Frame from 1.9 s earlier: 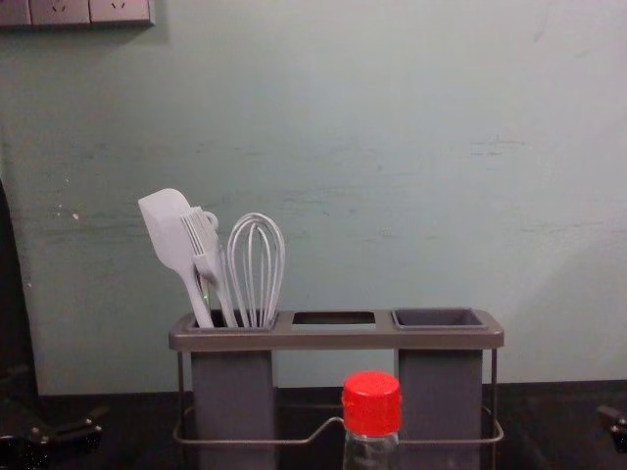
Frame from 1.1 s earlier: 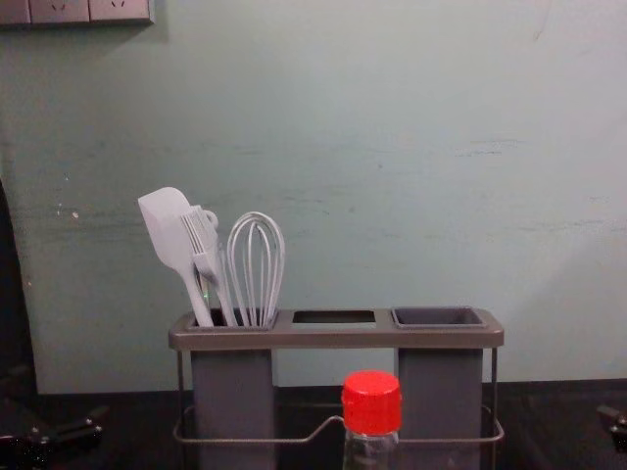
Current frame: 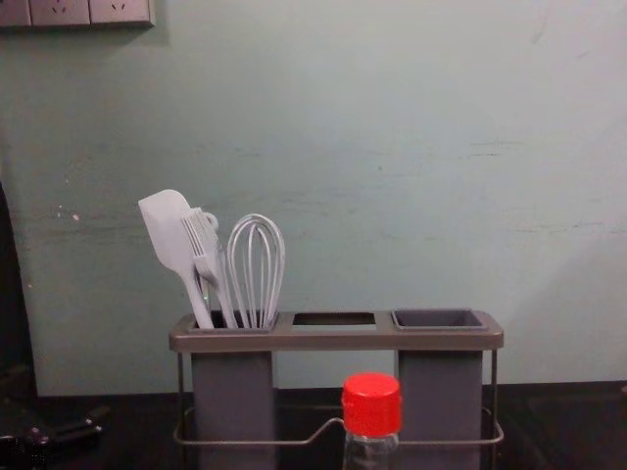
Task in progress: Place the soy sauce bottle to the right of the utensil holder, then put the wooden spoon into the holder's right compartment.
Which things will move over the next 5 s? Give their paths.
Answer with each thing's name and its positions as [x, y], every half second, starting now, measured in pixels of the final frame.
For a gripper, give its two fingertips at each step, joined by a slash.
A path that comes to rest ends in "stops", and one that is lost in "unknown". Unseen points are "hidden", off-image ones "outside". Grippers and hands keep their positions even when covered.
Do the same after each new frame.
soy sauce bottle with red cap: [371, 423] [371, 423] [371, 423] [371, 423] [371, 423] [371, 423] [371, 423] [460, 426] [549, 429] [617, 428] [598, 413]
robot's right gripper: outside [524, 445]/[574, 390] [391, 445]/[443, 379] [333, 439]/[390, 378] [306, 436]/[367, 379] [311, 430]/[364, 381] [329, 414]/[353, 392] [334, 405]/[357, 381] [477, 343]/[495, 322] outside [596, 310]/[616, 297]

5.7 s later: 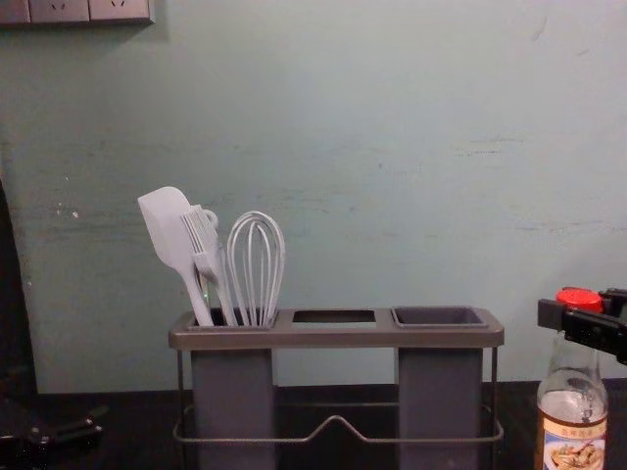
soy sauce bottle with red cap: [573, 393] [563, 394] stops
robot's right gripper: [545, 313]/[564, 301] [533, 320]/[552, 309] [535, 324]/[554, 313] [523, 329]/[564, 306] [520, 332]/[570, 303] [557, 266]/[616, 229] [539, 316]/[596, 273] outside outside outside outside

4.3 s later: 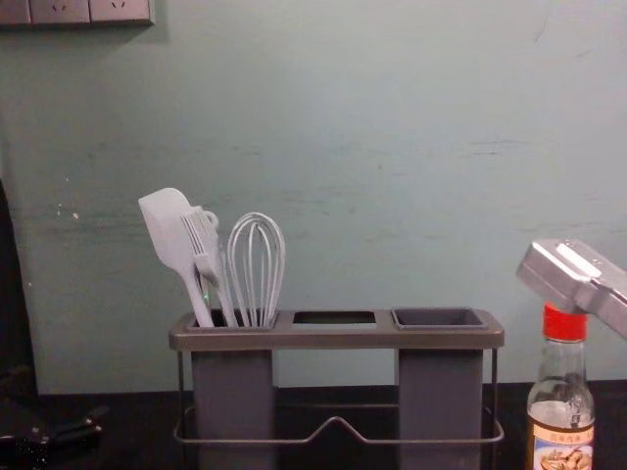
wooden spoon: hidden hidden hidden hidden hidden hidden hidden hidden hidden [424, 128] [407, 153]
robot's right gripper: outside outside outside outside outside outside [435, 466]/[497, 437] [417, 191]/[477, 174] [406, 47]/[471, 43] [374, 49]/[436, 40] [356, 78]/[414, 69]

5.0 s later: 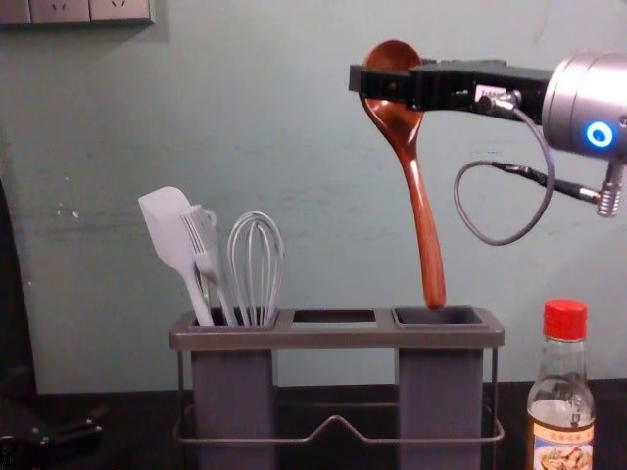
wooden spoon: [407, 153] [404, 192] [417, 227] [426, 247] [433, 278] [439, 308] [428, 308] [408, 308] stops
robot's right gripper: [356, 78]/[414, 69] [354, 117]/[409, 107] [370, 155]/[424, 146] [388, 180]/[442, 168] [403, 231]/[457, 215] [404, 248]/[458, 231] [399, 248]/[465, 227] [399, 246]/[465, 225] [435, 214]/[507, 192] [539, 295]/[625, 259] [603, 409]/outside

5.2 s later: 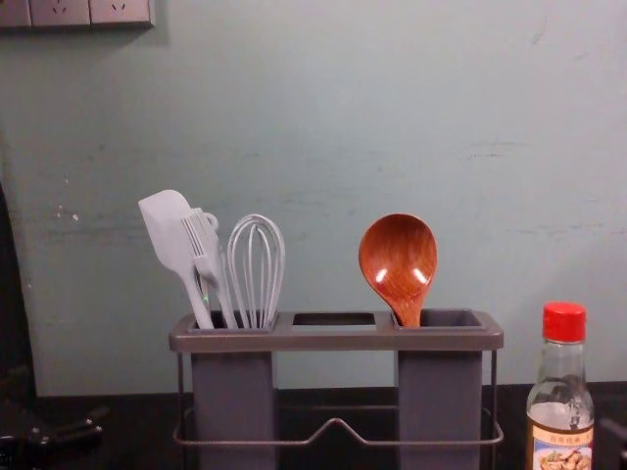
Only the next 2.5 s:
robot's right gripper: [607, 436]/outside [599, 458]/outside stops

